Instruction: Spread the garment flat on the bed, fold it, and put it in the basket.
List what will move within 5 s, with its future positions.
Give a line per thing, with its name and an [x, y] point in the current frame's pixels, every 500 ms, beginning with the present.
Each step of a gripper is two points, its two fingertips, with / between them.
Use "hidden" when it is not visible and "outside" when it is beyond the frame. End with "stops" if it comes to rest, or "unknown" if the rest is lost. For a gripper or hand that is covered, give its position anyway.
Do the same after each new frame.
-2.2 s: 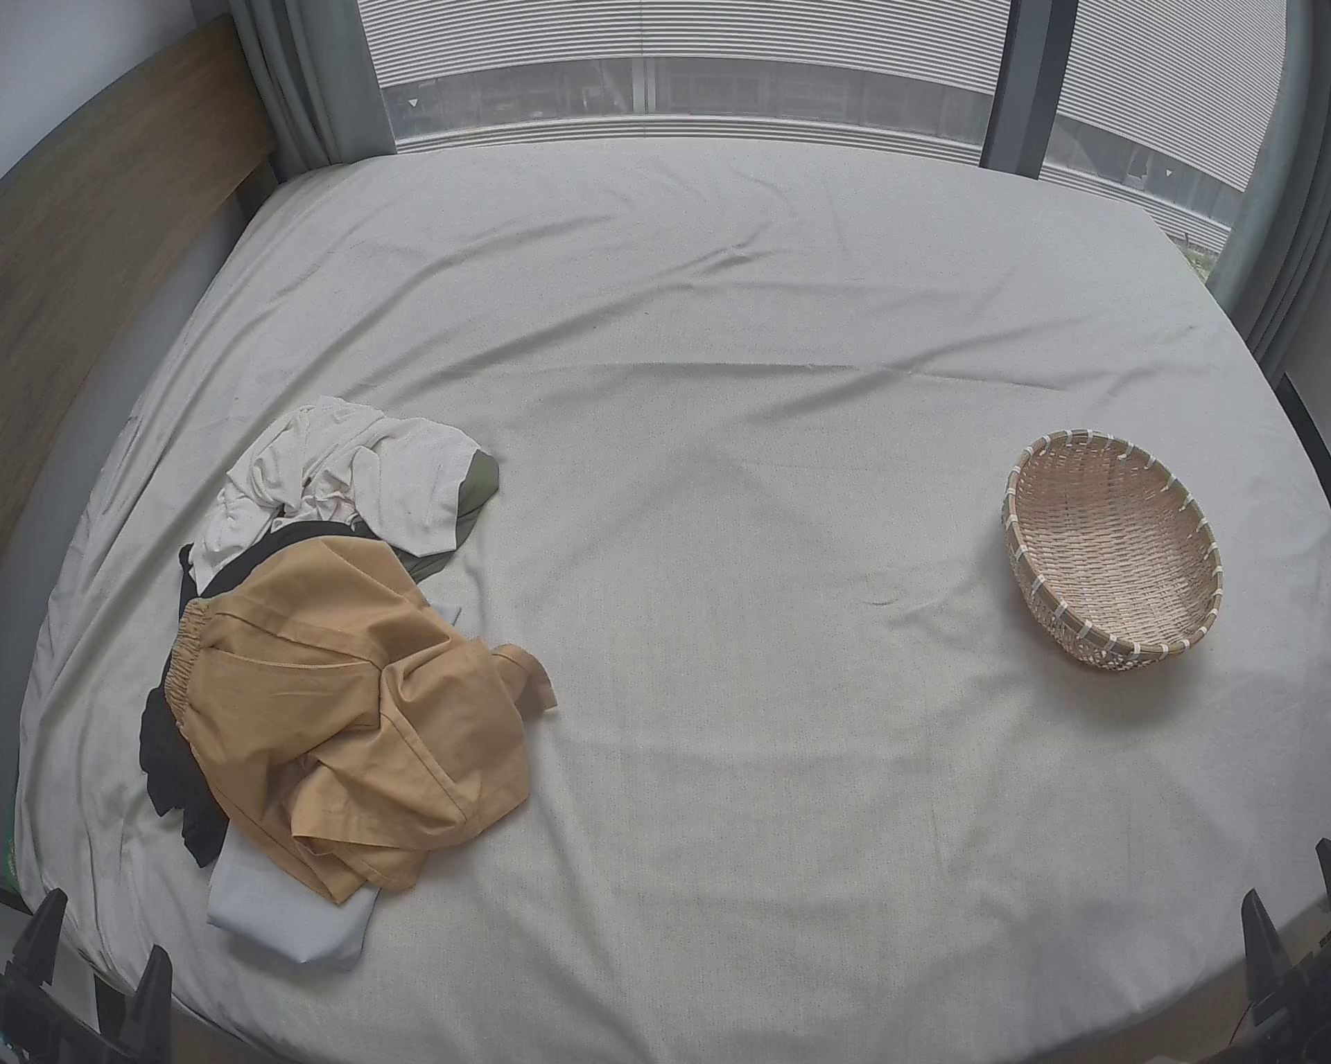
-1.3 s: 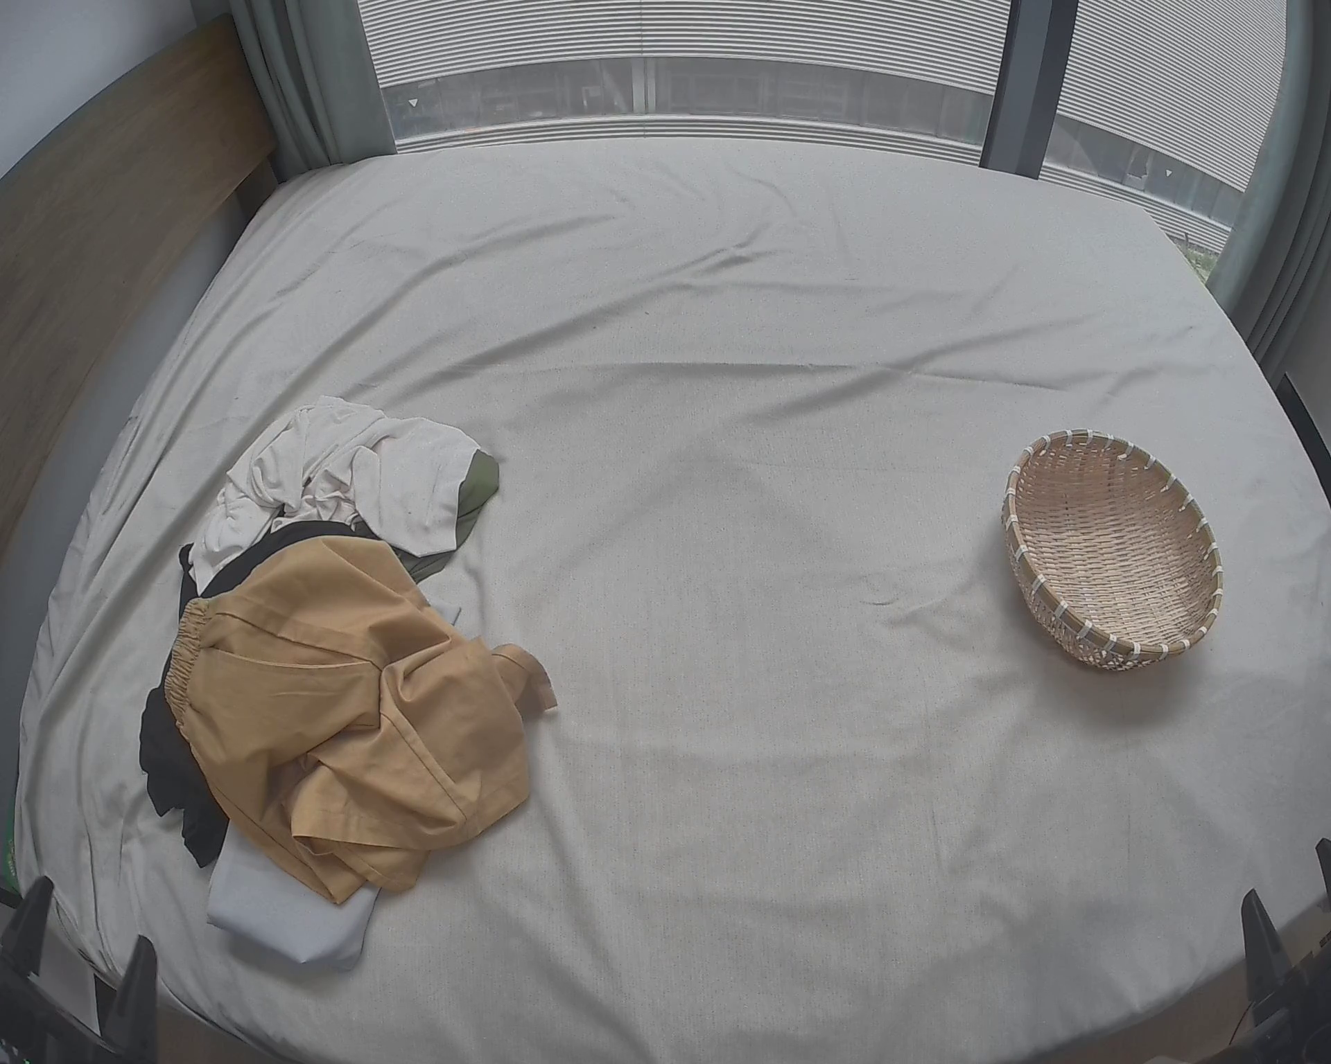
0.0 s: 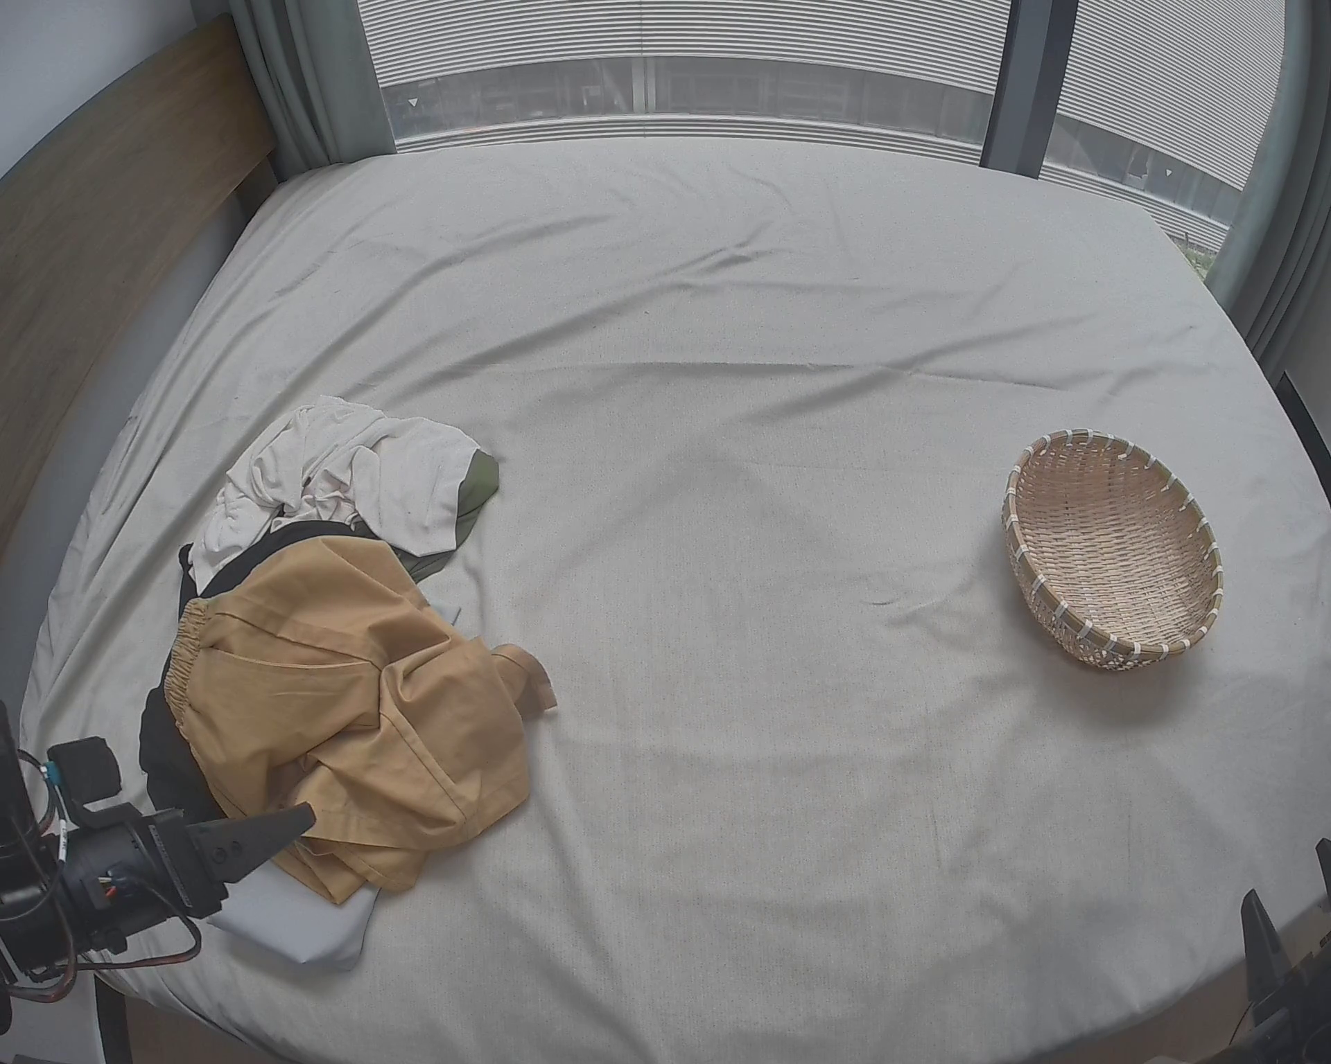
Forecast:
tan shorts: [349, 719] [349, 719] [349, 719] [349, 719] [349, 719] [349, 718] [351, 715] [358, 708] [369, 695] [386, 681] [425, 673]
robot's left gripper: [240, 821]/[311, 810] [283, 825]/[357, 804] [326, 869]/[405, 852] [354, 877]/[435, 864] [357, 878]/[441, 867] [380, 841]/[461, 828] [422, 833]/[435, 831] [447, 799]/[451, 798] [503, 755]/[507, 754] [582, 719]/[587, 717] [653, 695]/[658, 693]

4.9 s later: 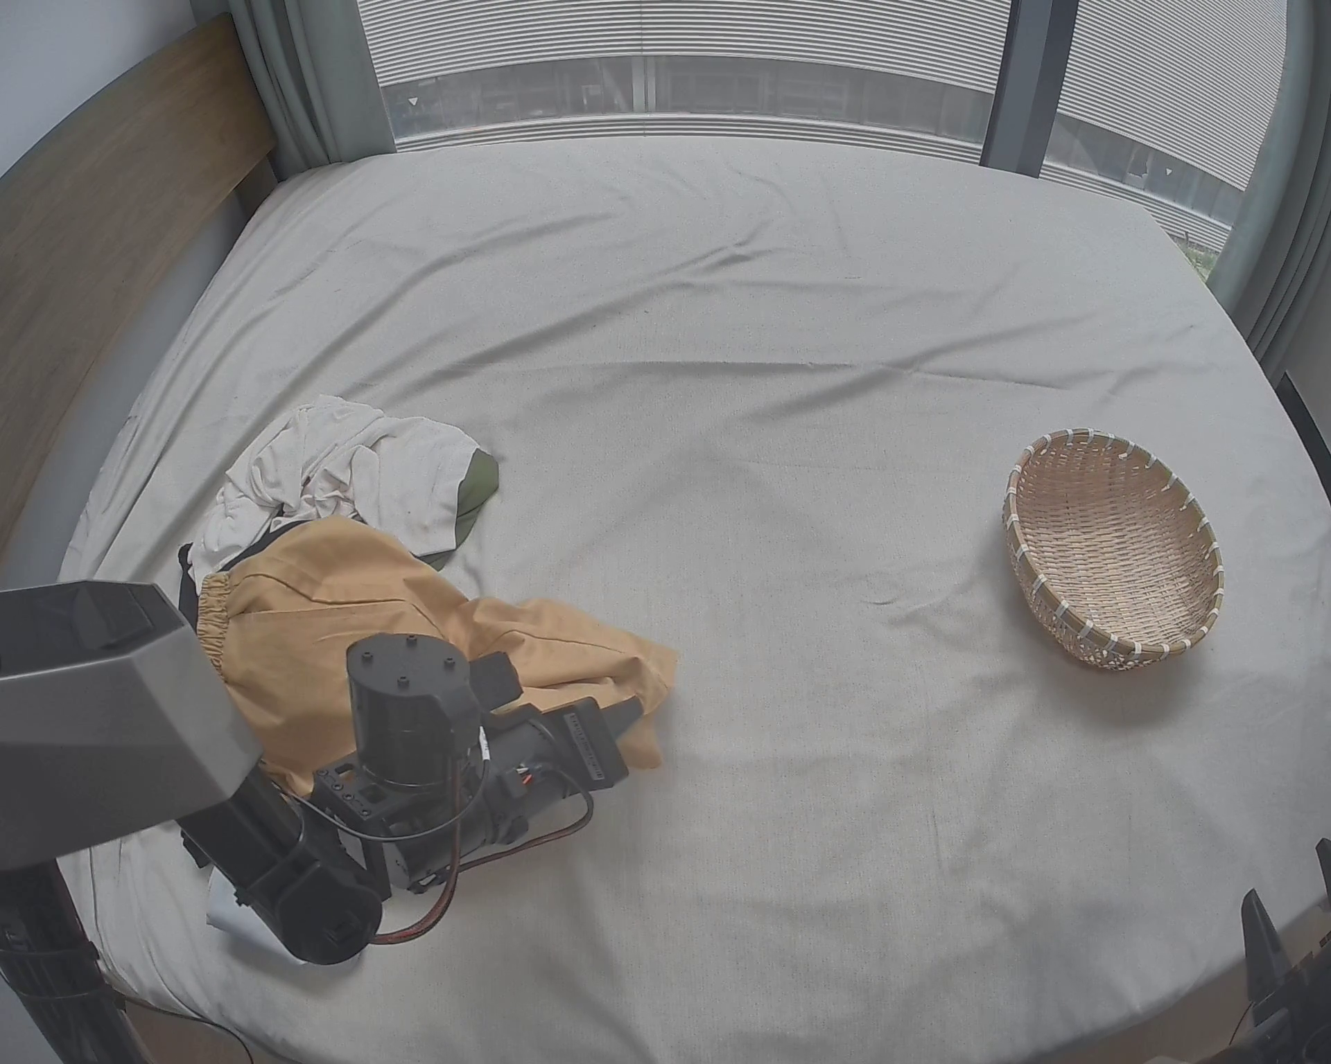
tan shorts: [410, 671] [485, 677] [555, 711] [609, 729] [653, 744] [665, 750] [671, 754] [677, 758] stops
robot's left gripper: [639, 702]/[644, 700] [742, 687]/[747, 686] [820, 684]/[826, 683] [882, 682]/[888, 681] [919, 699]/[924, 698] [898, 692]/[960, 681] [879, 716]/[998, 696] [830, 735]/[963, 713] [551, 702]/[653, 667] [413, 718]/[492, 685] [407, 754]/[484, 723]

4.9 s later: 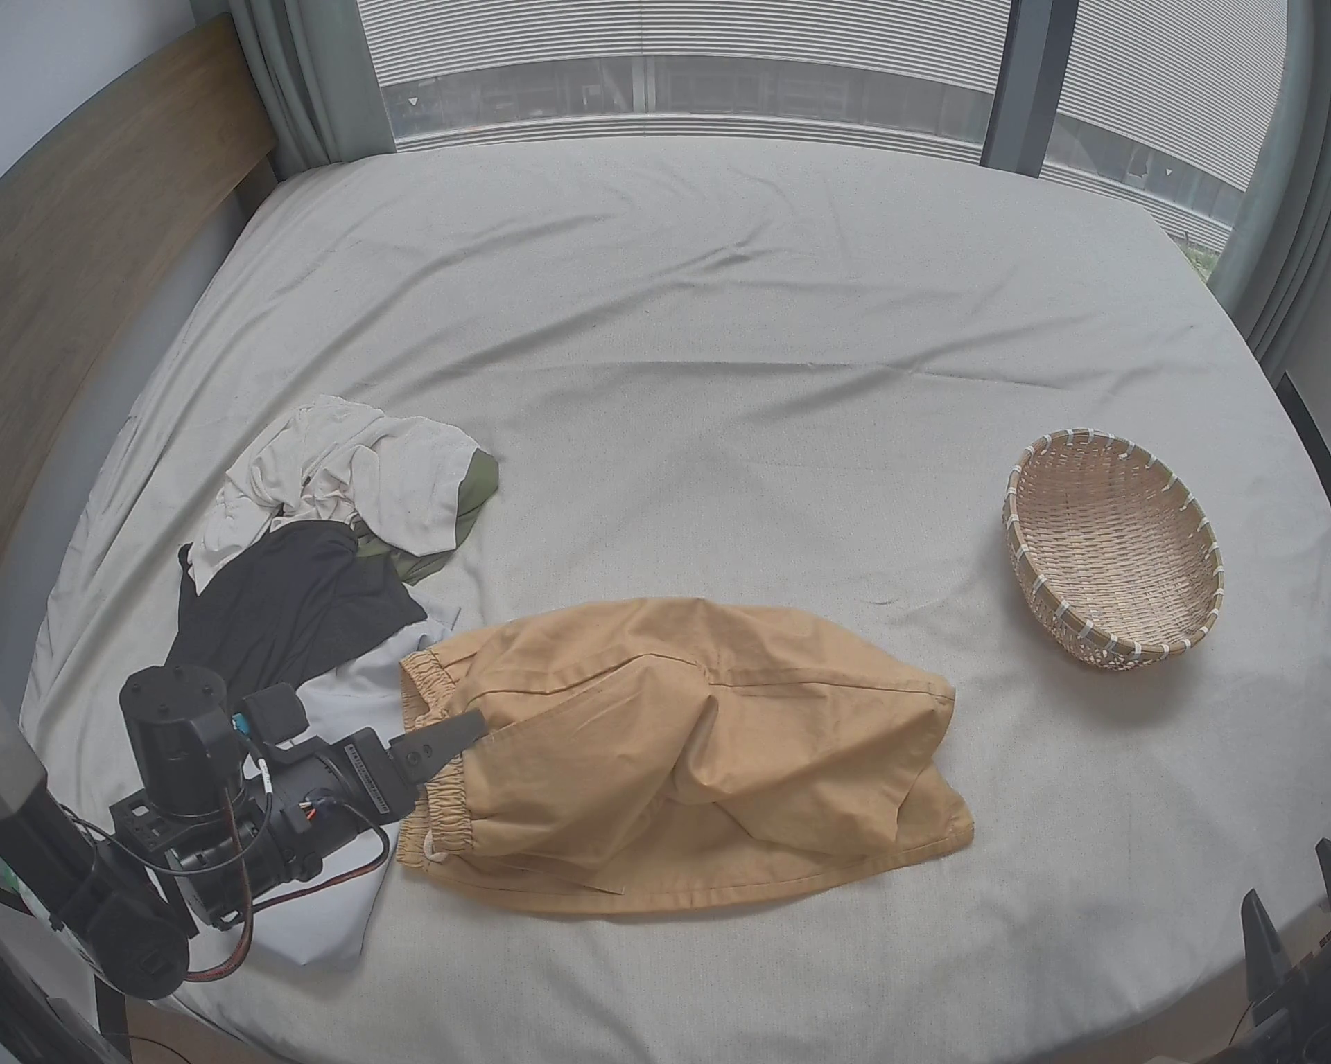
tan shorts: [682, 761] [682, 761] [682, 761] [682, 761] [682, 761] [682, 761] [682, 761] [675, 752] [657, 729] stops
robot's left gripper: [403, 748]/[480, 717] [422, 742]/[497, 706] [437, 727]/[510, 691] [449, 713]/[520, 672] [476, 696]/[488, 690] [461, 700]/[498, 681] [475, 728]/[552, 703] [508, 701]/[512, 699] [473, 520]/[476, 517] stops
robot's right gripper: [1257, 886]/[1324, 838] [1257, 886]/[1324, 838] [1257, 886]/[1324, 838] [1257, 886]/[1324, 838] [1257, 886]/[1324, 838] [1257, 886]/[1324, 838] [1257, 886]/[1324, 838] [1257, 886]/[1324, 838] [1258, 885]/[1325, 838] [1296, 856]/outside [1279, 816]/[1293, 779]

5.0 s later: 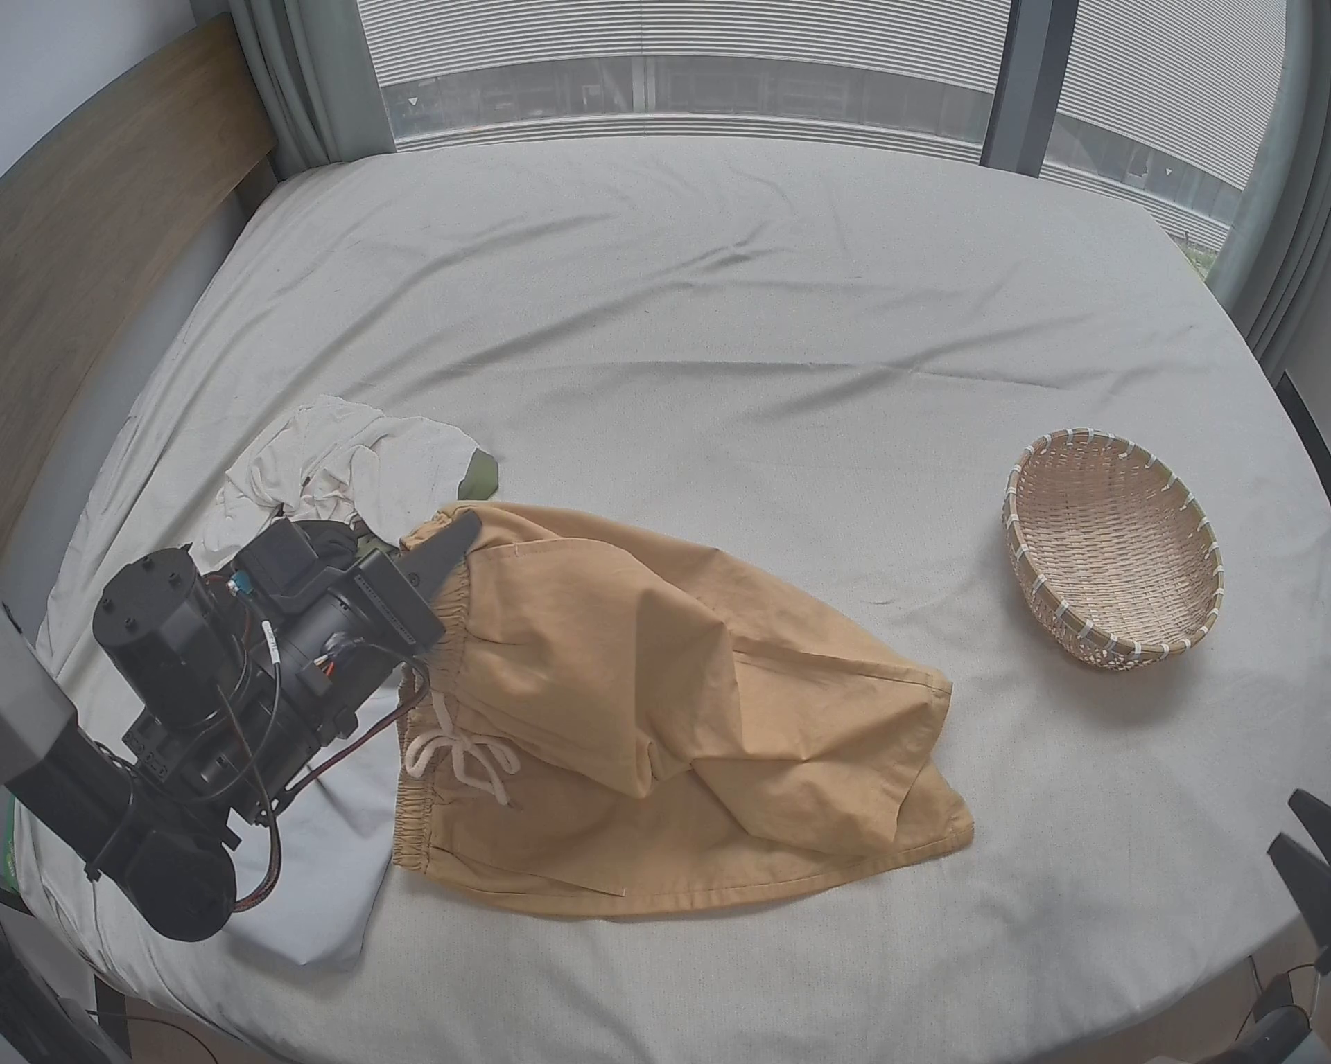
tan shorts: [653, 723] [653, 721] [653, 721] [653, 721] [652, 720] [651, 719] [651, 719] [651, 719] [649, 717] [657, 714] [684, 690]
robot's left gripper: [470, 521]/[474, 518] [468, 516]/[472, 514] [465, 517]/[468, 514] [462, 517]/[466, 515] [460, 516]/[463, 513] [448, 512]/[451, 509] [444, 515]/[448, 512] [446, 510]/[450, 507] [447, 510]/[451, 507] [458, 518]/[461, 515] [464, 499]/[467, 497]
robot's right gripper: [1279, 816]/[1293, 779] [1147, 685]/[1170, 696] [1016, 663]/[1059, 683] [960, 667]/[1005, 695] [927, 671]/[973, 706] [889, 662]/[932, 695] [880, 668]/[919, 701] [869, 640]/[907, 672] [860, 638]/[893, 666] [885, 643]/[887, 644] [981, 552]/[982, 553]

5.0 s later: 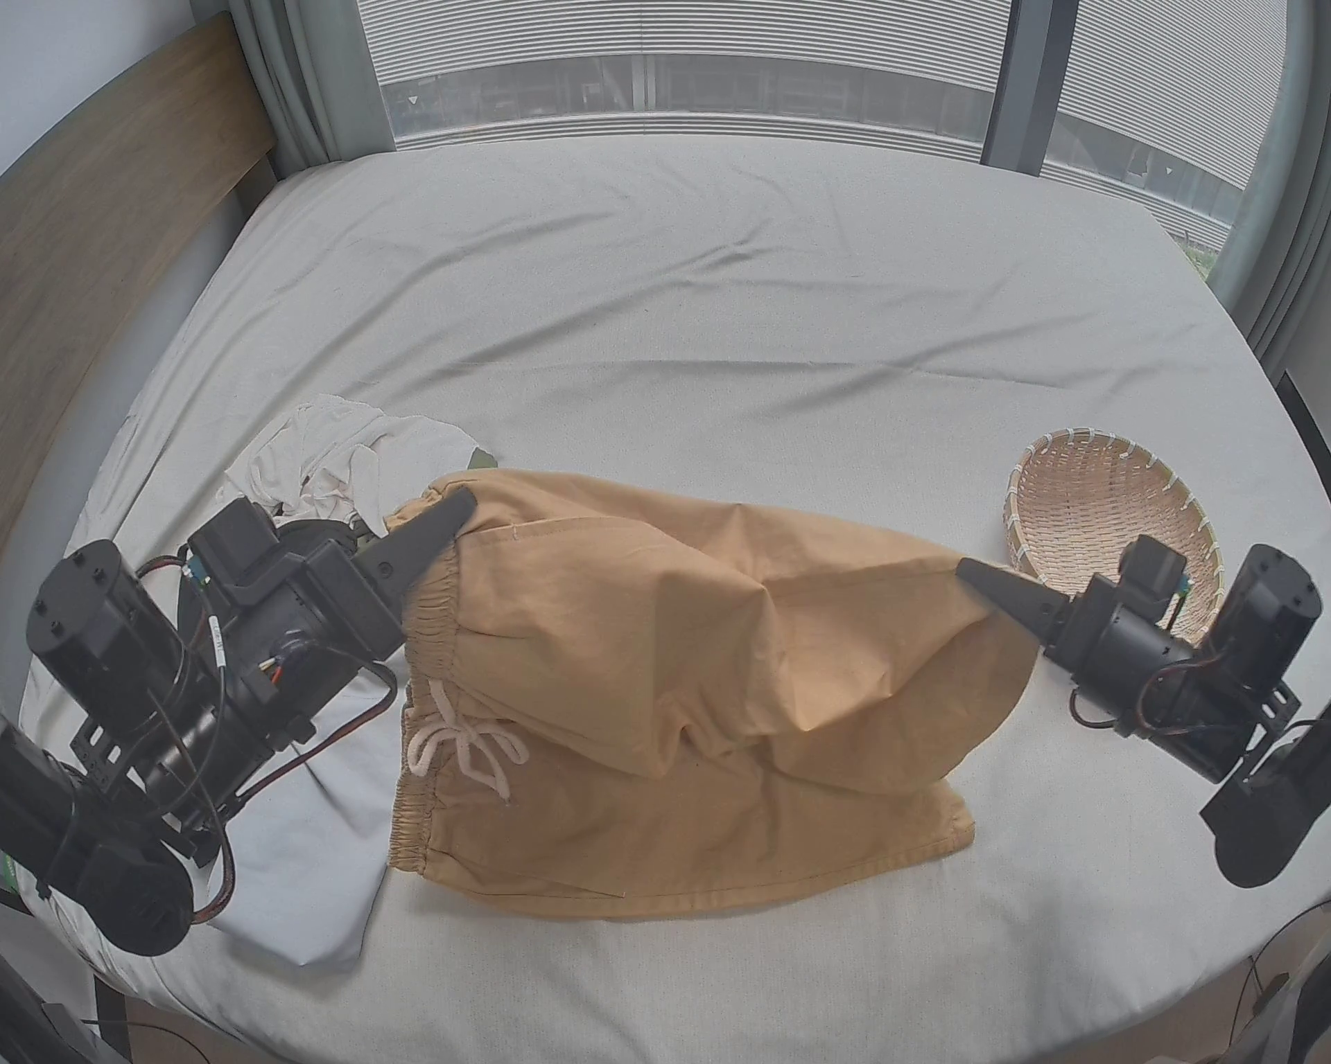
tan shorts: [684, 690] [707, 669] [710, 670] [703, 652] [694, 634] [683, 646] [672, 658] [668, 667] [668, 674] stops
robot's left gripper: [464, 499]/[467, 497] [387, 519]/[389, 520] [355, 542]/[357, 542] [344, 509]/[346, 509] [367, 441]/[369, 438] [409, 423]/[411, 421] [430, 399]/[444, 380] [416, 463]/[458, 408] [374, 530]/[431, 488] [398, 646]/[456, 632] [418, 674]/[480, 670]
robot's right gripper: [981, 552]/[982, 553] [1087, 495]/[1087, 498] [1119, 482]/[1119, 484] [1095, 465]/[1096, 468] [1039, 427]/[1040, 430] [988, 402]/[989, 404] [973, 391]/[984, 409] [967, 415]/[998, 460] [949, 534]/[988, 565] [908, 668]/[962, 676] [873, 711]/[926, 713]

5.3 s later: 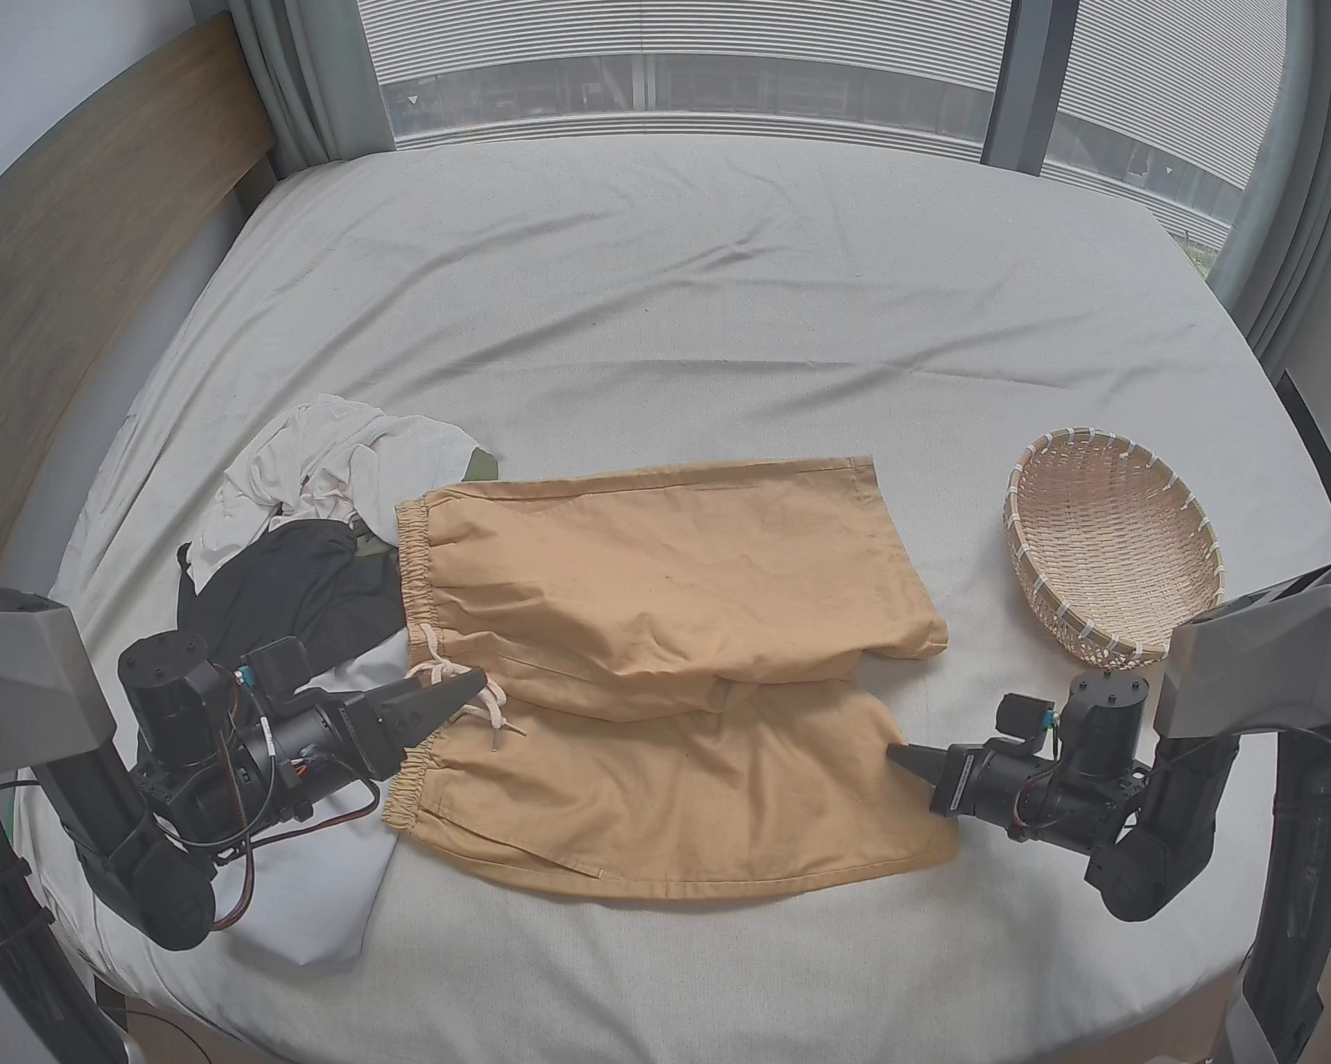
robot's left gripper: [418, 682]/[480, 677] [418, 699]/[480, 695] [419, 705]/[481, 701] [419, 705]/[482, 701] [419, 707]/[482, 703] [418, 715]/[481, 712] stops
robot's right gripper: [896, 750]/[900, 750] [923, 827]/[926, 826] [880, 818]/[931, 810] [885, 791]/[901, 789] [832, 806]/[835, 805] [789, 868]/[792, 867] [742, 915]/[814, 885] [784, 856]/[854, 838] [821, 774]/[887, 770] [780, 772]/[846, 764] [752, 815]/[817, 796]

